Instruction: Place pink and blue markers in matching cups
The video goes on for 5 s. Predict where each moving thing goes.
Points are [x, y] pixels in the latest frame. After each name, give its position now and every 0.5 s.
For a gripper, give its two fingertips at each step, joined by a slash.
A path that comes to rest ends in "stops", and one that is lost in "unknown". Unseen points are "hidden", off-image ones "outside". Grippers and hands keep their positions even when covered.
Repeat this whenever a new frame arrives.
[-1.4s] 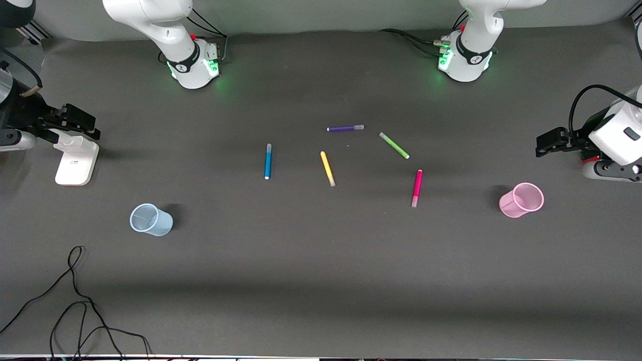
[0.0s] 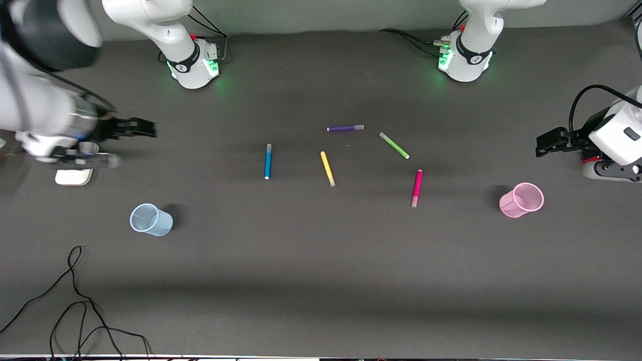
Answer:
blue marker: [268, 161] [268, 161] [268, 161] [268, 161] [268, 161] [268, 161] [268, 161] [223, 161] [173, 160] [123, 159] [120, 156]
pink marker: [417, 188] [417, 188] [417, 188] [417, 188] [417, 188] [417, 188] [417, 188] hidden hidden hidden [495, 185]
robot's left gripper: [539, 153]/[581, 156] [539, 154]/[581, 157] [537, 154]/[579, 158] [469, 147]/[508, 157] [428, 154]/[461, 165] [416, 167]/[444, 177] [406, 176]/[431, 186] [406, 179]/[428, 187] [413, 185]/[420, 187] [417, 189]/[422, 190] [489, 183]/[495, 182]
robot's right gripper: [121, 136]/[155, 134] [184, 141]/[215, 138] [220, 148]/[249, 146] [240, 149]/[266, 149] [255, 154]/[277, 155] [264, 151]/[277, 151] [268, 150]/[273, 150] [242, 163]/[247, 163] [167, 168]/[172, 170] [128, 142]/[132, 145] [123, 138]/[127, 140]

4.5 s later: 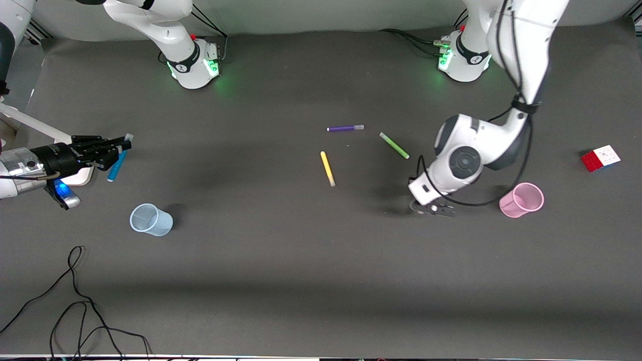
blue marker: [119, 158] [121, 158] [133, 179] [147, 194] [148, 203] [150, 212] stops
pink marker: hidden [500, 184] [561, 171] [557, 168] [547, 173] [537, 178] [526, 188] [522, 195] stops
robot's left gripper: [419, 190]/[424, 191] [496, 182]/[502, 182] [561, 164]/[568, 164] [552, 166]/[559, 166] [540, 173]/[546, 173] [532, 174]/[537, 175] [524, 180]/[539, 182] [532, 189]/[565, 192] [572, 176]/[612, 180] [552, 155]/[595, 161] [537, 148]/[580, 153]
robot's right gripper: [127, 141]/[131, 144] [124, 139]/[127, 141] [138, 165]/[140, 168] [154, 179]/[156, 182] [157, 187]/[159, 190] [156, 190]/[161, 198] [145, 191]/[154, 207] [85, 182]/[100, 196] [66, 162]/[89, 173] [57, 153]/[80, 163] [59, 152]/[89, 159]

